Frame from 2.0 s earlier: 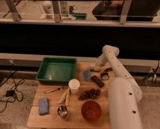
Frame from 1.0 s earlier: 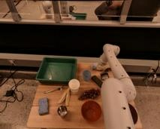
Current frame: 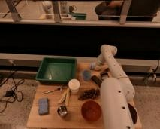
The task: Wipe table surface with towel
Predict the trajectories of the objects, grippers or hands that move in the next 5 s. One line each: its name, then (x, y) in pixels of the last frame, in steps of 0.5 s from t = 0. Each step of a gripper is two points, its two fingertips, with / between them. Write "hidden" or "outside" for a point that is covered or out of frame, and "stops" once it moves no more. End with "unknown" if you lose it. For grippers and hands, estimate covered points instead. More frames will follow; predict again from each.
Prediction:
small blue towel: (93, 66) (90, 68) (89, 70) (91, 69) (93, 69) (92, 68) (91, 68) (92, 69) stops
robot's right gripper: (95, 68)/(95, 68) (92, 69)/(92, 69) (91, 70)/(90, 69) (93, 70)/(93, 69) (96, 70)/(96, 69) (96, 69)/(96, 69) (93, 69)/(93, 69) (93, 70)/(93, 69) (96, 70)/(96, 70) (97, 70)/(97, 69) (95, 69)/(95, 69)

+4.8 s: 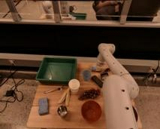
small blue towel: (94, 68) (91, 69) (92, 70) (93, 69) (92, 69) (90, 69) (90, 69) (90, 69) (90, 69) (91, 69) (92, 68)
robot's right gripper: (96, 69)/(96, 69) (93, 70)/(93, 69) (95, 70)/(95, 70) (98, 70)/(98, 69) (93, 70)/(92, 69) (93, 70)/(93, 69) (93, 69)/(93, 69) (95, 68)/(95, 67) (95, 69)/(94, 67) (95, 73)/(94, 63) (96, 74)/(94, 62)

